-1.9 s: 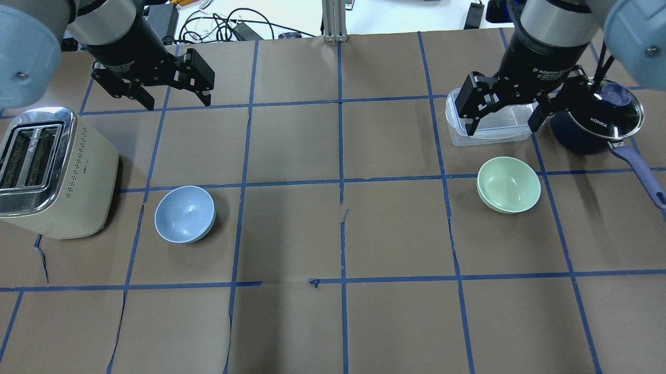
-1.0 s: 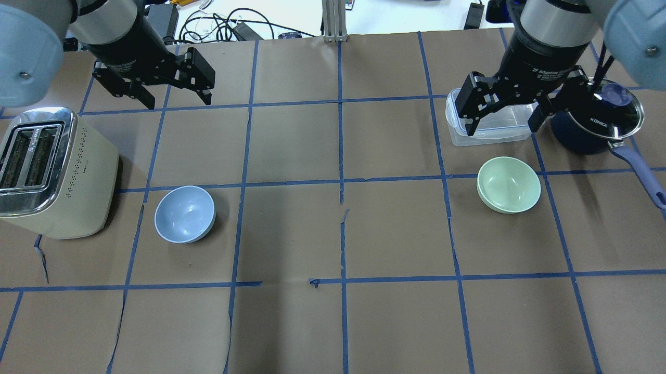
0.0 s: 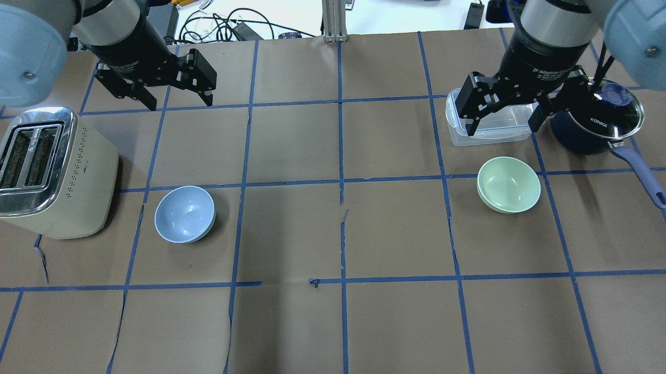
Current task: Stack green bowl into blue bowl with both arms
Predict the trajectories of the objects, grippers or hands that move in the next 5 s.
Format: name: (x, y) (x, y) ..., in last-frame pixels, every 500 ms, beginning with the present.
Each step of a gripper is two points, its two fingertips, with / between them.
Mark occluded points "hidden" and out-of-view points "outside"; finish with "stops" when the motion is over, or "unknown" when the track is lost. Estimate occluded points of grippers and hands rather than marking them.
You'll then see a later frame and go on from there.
blue bowl: (185, 214) (185, 214) (185, 214) (185, 214) (185, 214) (191, 214) (215, 197) (257, 184) (311, 174) (345, 171) (350, 172)
robot's left gripper: (154, 107)/(206, 103) (154, 110)/(206, 106) (139, 133)/(189, 128) (123, 177)/(163, 175) (147, 220)/(181, 220) (165, 223)/(179, 223) (182, 211)/(184, 211) (246, 176)/(249, 176) (302, 175)/(304, 174) (322, 183)/(324, 182) (315, 175)/(330, 170)
robot's right gripper: (471, 131)/(528, 128) (471, 131)/(528, 128) (471, 131)/(528, 128) (474, 133)/(531, 130) (520, 107)/(577, 110) (542, 116)/(592, 125) (529, 136)/(572, 143) (517, 154)/(556, 159) (512, 166)/(549, 170) (508, 175)/(544, 180) (515, 180)/(533, 182)

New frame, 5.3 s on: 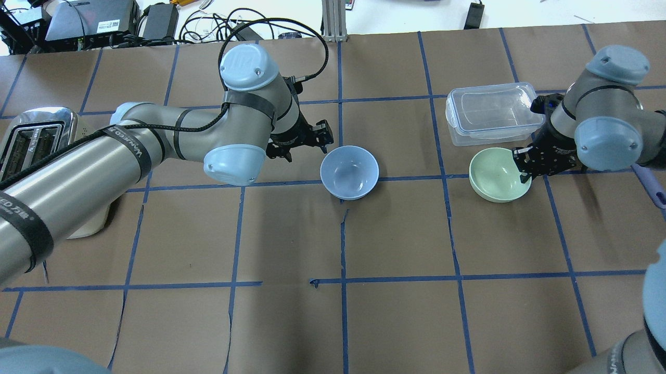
green bowl: (499, 175) (500, 161) (477, 141) (426, 128) (366, 141) (352, 152) (349, 160) (349, 163) stops
robot's left gripper: (295, 158)/(324, 151) (228, 129)/(269, 131) (159, 126)/(206, 122) (164, 127)/(212, 123) (167, 127)/(215, 123) (164, 128)/(215, 124) stops
robot's right gripper: (522, 180)/(527, 180) (525, 167)/(527, 168) (511, 147)/(513, 147) (452, 133)/(455, 133) (393, 150)/(396, 150) (377, 160)/(379, 160) (376, 167)/(378, 167) (375, 167)/(382, 169) (372, 139)/(406, 146) (421, 97)/(466, 105) (455, 94)/(507, 98)

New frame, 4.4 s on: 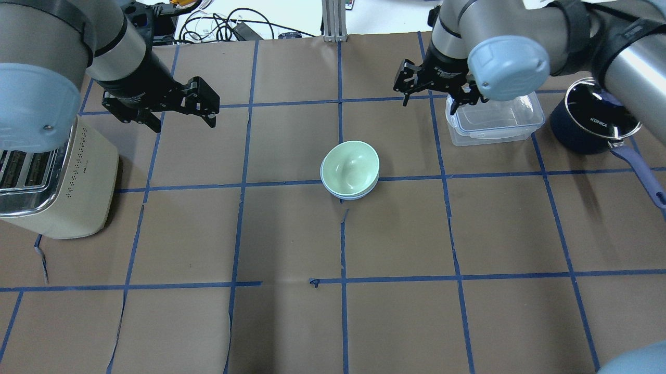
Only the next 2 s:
robot's right gripper: (407, 104)/(449, 112) (452, 92)/(502, 97) (463, 107)/(520, 110) (466, 113)/(524, 115) (467, 116)/(526, 117)

